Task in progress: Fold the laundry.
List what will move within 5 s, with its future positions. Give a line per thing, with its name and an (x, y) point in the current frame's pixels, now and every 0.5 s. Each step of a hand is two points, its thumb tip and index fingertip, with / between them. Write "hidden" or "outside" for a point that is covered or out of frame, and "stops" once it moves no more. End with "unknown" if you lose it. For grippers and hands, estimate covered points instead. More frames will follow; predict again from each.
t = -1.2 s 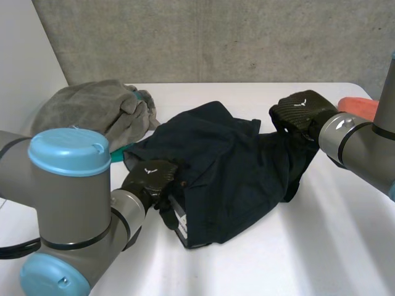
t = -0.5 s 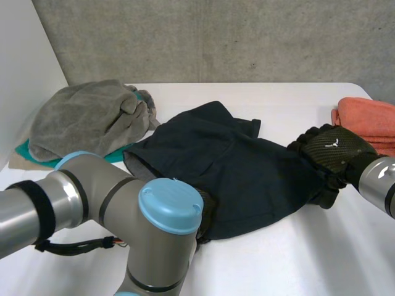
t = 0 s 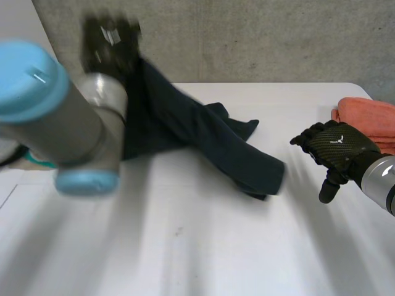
dark navy shorts: (182, 131) (183, 148) (184, 165) (186, 173) (188, 166) (192, 168) (172, 109) (132, 162) (133, 186) (144, 195) (157, 202)
left robot hand: (133, 65)/(137, 46) (130, 149)/(143, 117) (128, 233)/(148, 188) (124, 256)/(147, 211) (119, 188)/(136, 161) (128, 217)/(146, 179) (96, 82)/(105, 60) (101, 16)/(112, 8) (102, 32)/(114, 26) (99, 62)/(111, 54) (112, 89)/(124, 80)
right robot hand: (325, 199)/(291, 142) (303, 199)/(272, 156) (281, 199)/(253, 169) (271, 191)/(249, 173) (278, 172)/(266, 164) (278, 180)/(270, 174) (300, 111)/(288, 104) (312, 41)/(303, 30) (286, 63)/(279, 53) (252, 107)/(246, 100) (258, 138)/(248, 129)

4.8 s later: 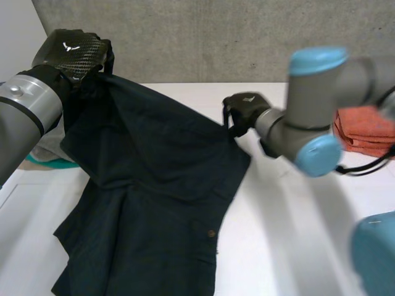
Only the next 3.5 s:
dark navy shorts: (151, 200) (167, 205) (167, 205) (193, 186) (219, 167) (234, 155) stops
left robot hand: (98, 79)/(109, 72) (135, 104)/(147, 92) (120, 106)/(133, 97) (141, 110)/(157, 84) (161, 115)/(180, 70) (176, 132)/(195, 85) (184, 170)/(197, 142) (177, 174)/(187, 135)
right robot hand: (231, 133)/(226, 128) (297, 146)/(281, 131) (249, 162)/(234, 126) (273, 156)/(256, 118) (298, 151)/(279, 109) (307, 163)/(287, 118) (293, 199)/(272, 155) (290, 209)/(275, 181)

